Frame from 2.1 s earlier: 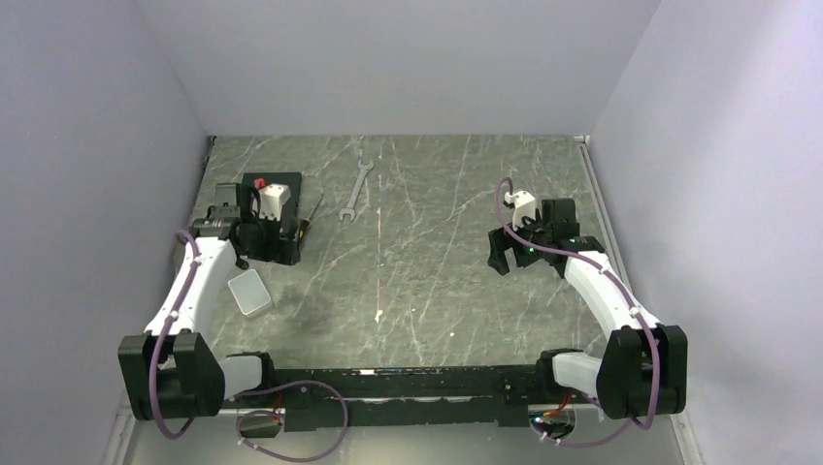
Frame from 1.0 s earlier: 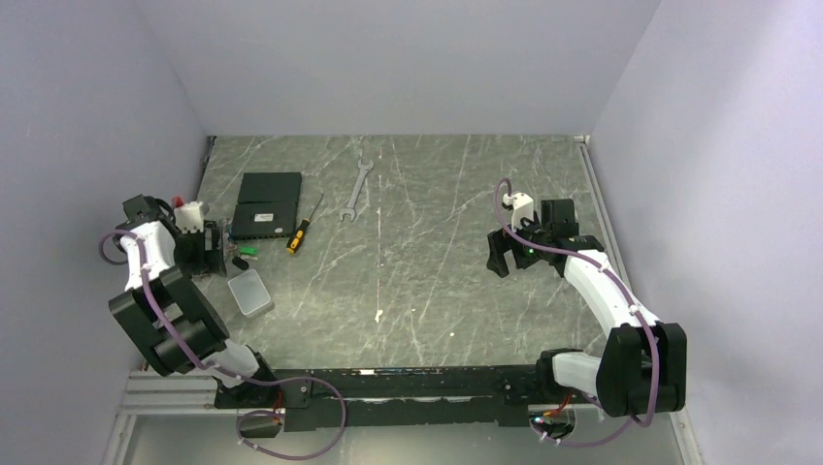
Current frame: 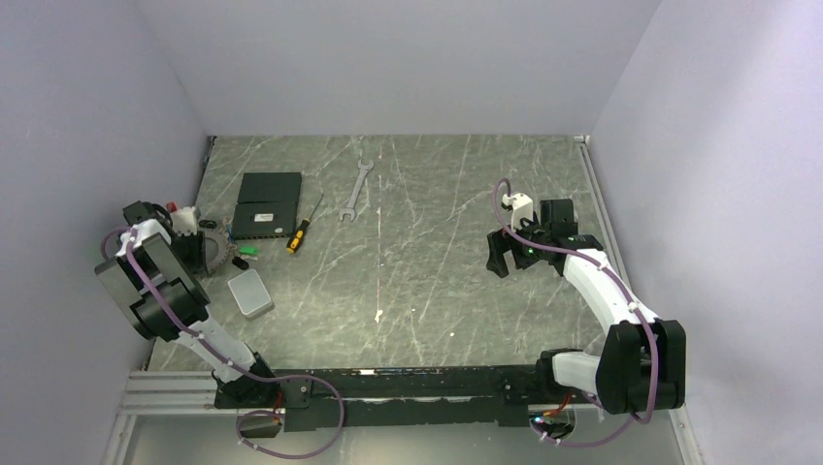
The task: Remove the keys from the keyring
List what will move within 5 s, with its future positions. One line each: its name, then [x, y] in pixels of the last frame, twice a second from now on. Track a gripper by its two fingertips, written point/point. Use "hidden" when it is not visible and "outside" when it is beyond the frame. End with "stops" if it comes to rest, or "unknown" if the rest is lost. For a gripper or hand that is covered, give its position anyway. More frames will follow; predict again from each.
large metal keyring with tagged keys: [219, 250] [217, 250] [214, 249] [221, 231] [246, 217] [296, 215] [337, 226] [341, 224] [345, 221] [357, 200] [392, 161]
robot's left gripper: [192, 277]/[207, 275] [195, 276]/[203, 275] [195, 272]/[195, 272] [186, 233]/[186, 233] [226, 191]/[226, 191] [278, 186]/[278, 186] [319, 204]/[319, 204] [323, 206]/[323, 206] [325, 206]/[325, 206] [316, 196]/[340, 207] [321, 181]/[340, 194]
robot's right gripper: [488, 265]/[515, 250] [488, 266]/[515, 251] [487, 266]/[513, 251] [482, 264]/[508, 249] [477, 242]/[499, 222] [438, 229]/[454, 197] [379, 229]/[391, 198] [343, 244]/[354, 217] [345, 231]/[349, 223] [366, 212]/[367, 212] [413, 157]/[413, 157]

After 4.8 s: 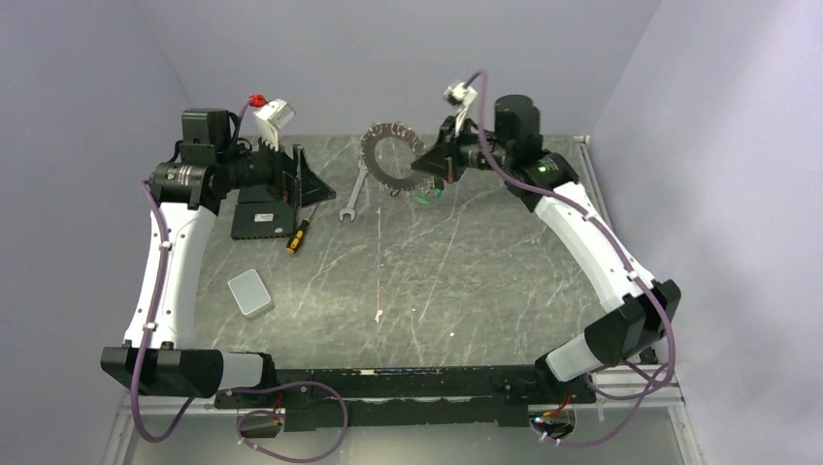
large metal keyring with tagged keys: [393, 159] [388, 164] [386, 177] [381, 184] [378, 186] [376, 187] [377, 201] [379, 204] [381, 208] stops
robot's left gripper: [314, 178]/[335, 192] [335, 182]/[344, 197] [341, 180]/[346, 191] [347, 181]/[349, 188] [357, 187]/[357, 190] [359, 187]/[359, 188] [360, 198]/[360, 198] [362, 201]/[363, 200] stops
robot's right gripper: [411, 165]/[411, 165] [409, 169]/[409, 169] [408, 180]/[408, 180] [402, 185]/[402, 185] [399, 187]/[399, 187] [396, 190]/[396, 190] [407, 204]/[410, 189] [404, 232]/[409, 198] [367, 251]/[369, 213] [370, 252]/[371, 227] [369, 248]/[370, 231]

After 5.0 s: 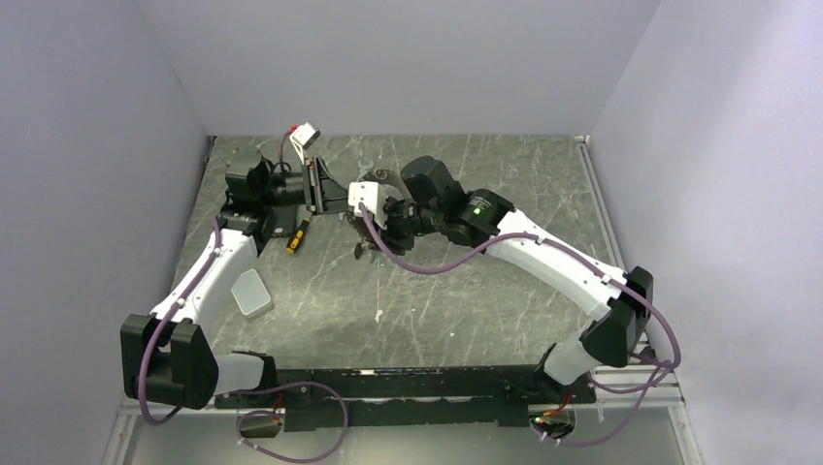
large metal keyring with tagged keys: [382, 211] [388, 216] [398, 213] [406, 208] stops
robot's left gripper: [367, 205]/[367, 204] [366, 207]/[366, 207] [349, 193]/[353, 198] [363, 229]/[366, 244] [381, 237]/[384, 256] [392, 244]/[391, 256] [389, 255]/[389, 257] [384, 255]/[384, 257] [386, 249]/[386, 255] [390, 235]/[391, 253] [394, 242]/[393, 255]
robot's right gripper: [369, 247]/[370, 231] [369, 248]/[370, 237] [387, 242]/[389, 233] [391, 238]/[392, 230] [389, 246]/[389, 239] [388, 249]/[388, 243] [390, 249]/[390, 243] [398, 250]/[399, 244] [396, 247]/[396, 242] stops

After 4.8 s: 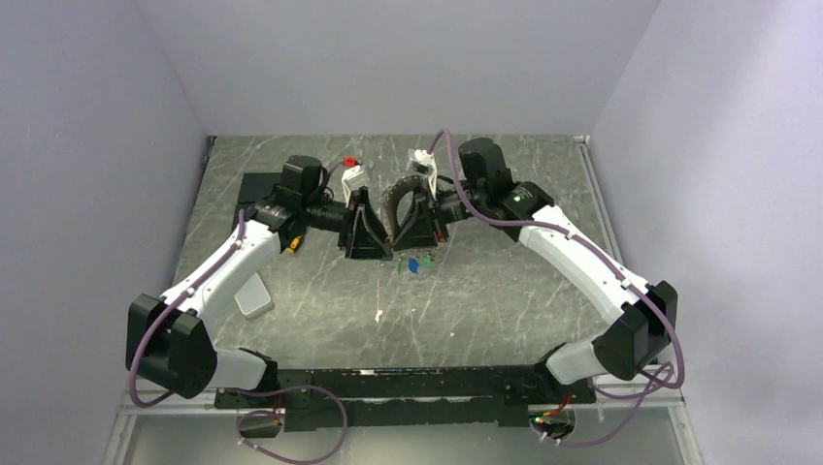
large metal keyring with tagged keys: [409, 213] [409, 212] [409, 212] [416, 207] [417, 217] [384, 245] [377, 265] [378, 271] [401, 269] [406, 271] [388, 269]
robot's left gripper: [393, 241]/[392, 256] [395, 245]/[393, 255] [396, 250]/[395, 253] [390, 258]/[390, 258] [384, 255]/[384, 255] [384, 252]/[384, 252] [384, 263]/[384, 263] [387, 261]/[387, 261] [391, 263]/[391, 263] [397, 265]/[397, 265] [391, 250]/[391, 250]
robot's right gripper: [393, 245]/[393, 240] [393, 245]/[392, 239] [393, 245]/[392, 240] [399, 240]/[398, 234] [401, 246]/[401, 241] [398, 263]/[397, 257] [400, 275]/[400, 262] [406, 253]/[407, 248] [409, 264]/[410, 259] [411, 262]/[411, 259] [407, 257]/[408, 249]

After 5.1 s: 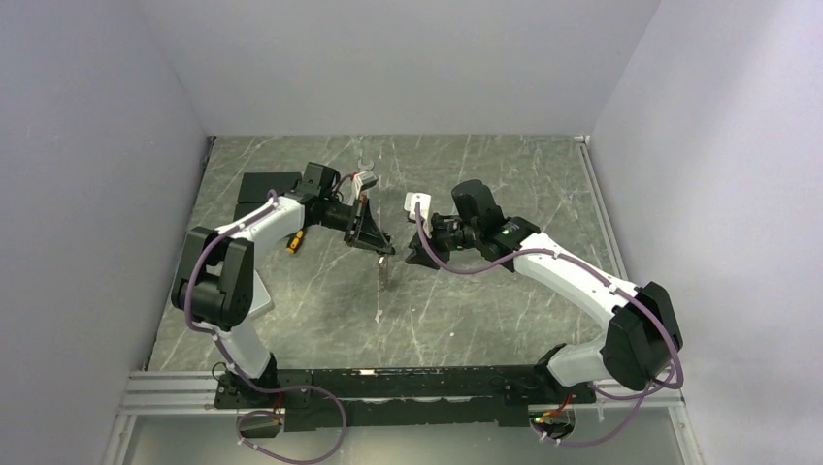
large metal keyring with tagged keys: [383, 268] [387, 265] [392, 262] [404, 278] [408, 290] [410, 294] [411, 295] [408, 296] [402, 297] [399, 290] [399, 288]
robot's left gripper: [391, 250]/[391, 250] [391, 249]/[391, 249] [391, 250]/[391, 250] [392, 274]/[392, 274] [389, 287]/[389, 287] [388, 288]/[388, 288] [388, 290]/[388, 290] [391, 290]/[391, 290] [391, 285]/[391, 285] stops
robot's right gripper: [406, 260]/[409, 247] [399, 269]/[407, 247] [398, 261]/[402, 252] [416, 270]/[416, 269] [418, 278]/[418, 277] [421, 273]/[421, 258] [413, 269]/[412, 253] [403, 283]/[403, 269] [395, 276]/[398, 263] stops

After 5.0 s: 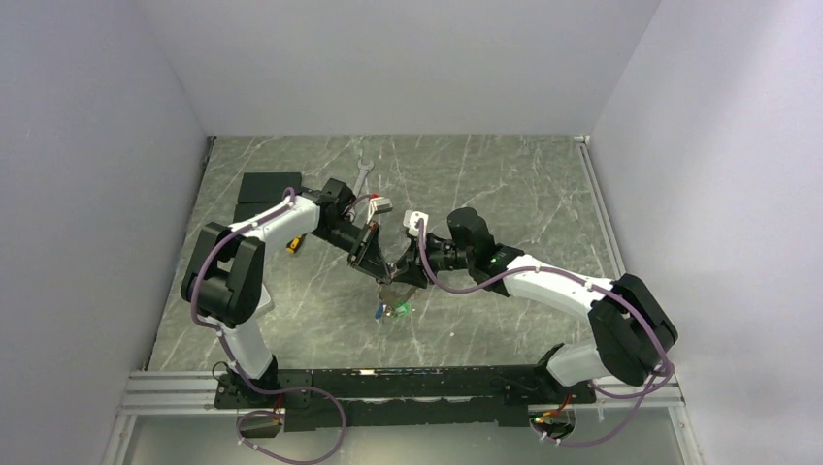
large metal keyring with tagged keys: [399, 288] [398, 287] [396, 285] [395, 282] [393, 279] [390, 275] [390, 277] stops
robot's right gripper: [392, 278]/[395, 266] [392, 272]/[393, 266] [391, 266]/[391, 266] [391, 264]/[391, 264] [392, 261]/[392, 261] [387, 261]/[388, 261] [389, 259]/[389, 258] stops

